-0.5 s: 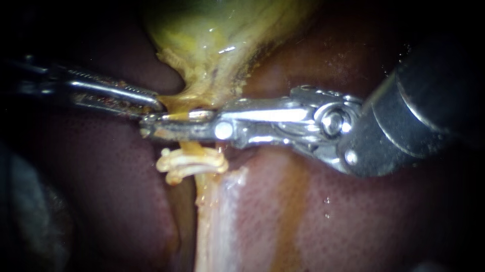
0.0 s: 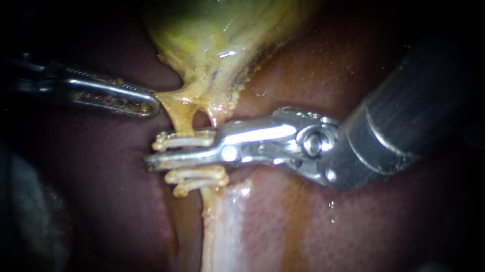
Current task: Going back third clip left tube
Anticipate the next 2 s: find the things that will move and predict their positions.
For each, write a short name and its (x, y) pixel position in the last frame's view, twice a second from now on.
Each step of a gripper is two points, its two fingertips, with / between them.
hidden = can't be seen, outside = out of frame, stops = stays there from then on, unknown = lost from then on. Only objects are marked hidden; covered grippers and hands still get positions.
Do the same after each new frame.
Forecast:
white surgical clip: (183, 141) (184, 139) (183, 139) (187, 143) (204, 153)
yellowish duct tube: (192, 152) (194, 152) (194, 153) (197, 156) (210, 165)
left gripper: (158, 99)/(155, 110) (158, 99)/(155, 110) (159, 100)/(156, 110) (165, 104)/(162, 114) (189, 116)/(186, 125)
right gripper: (157, 137)/(145, 162) (198, 127)/(190, 166) (259, 123)/(257, 175) (302, 133)/(305, 186) (304, 135)/(308, 189)

